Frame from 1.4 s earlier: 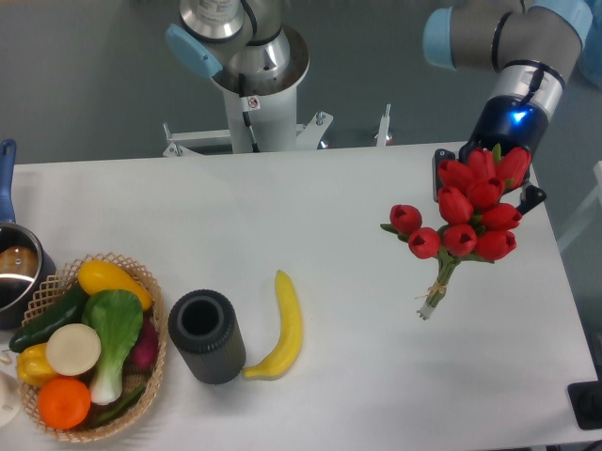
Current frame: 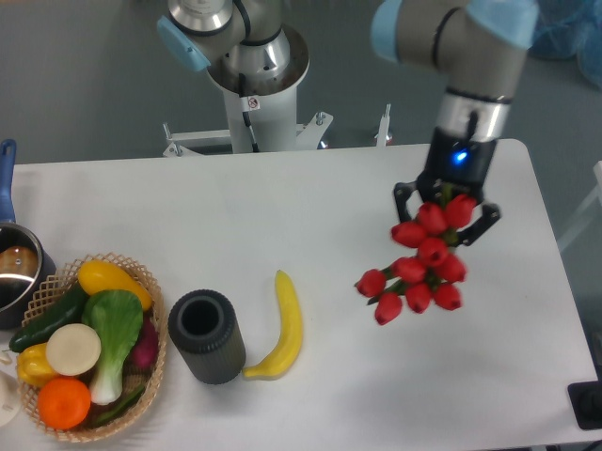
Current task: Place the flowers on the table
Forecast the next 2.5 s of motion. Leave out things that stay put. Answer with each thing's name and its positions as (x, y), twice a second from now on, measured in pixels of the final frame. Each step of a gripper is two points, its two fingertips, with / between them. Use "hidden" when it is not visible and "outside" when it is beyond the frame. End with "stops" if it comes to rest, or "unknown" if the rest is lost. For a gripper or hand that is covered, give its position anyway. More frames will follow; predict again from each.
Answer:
red tulip bouquet: (422, 261) (373, 277) (367, 286) (361, 295) (364, 301) (365, 303)
black robot gripper: (431, 252)/(446, 255) (386, 263)/(399, 267) (380, 273)/(392, 277) (373, 283)/(386, 287) (368, 268)/(411, 280) (371, 257)/(426, 273)

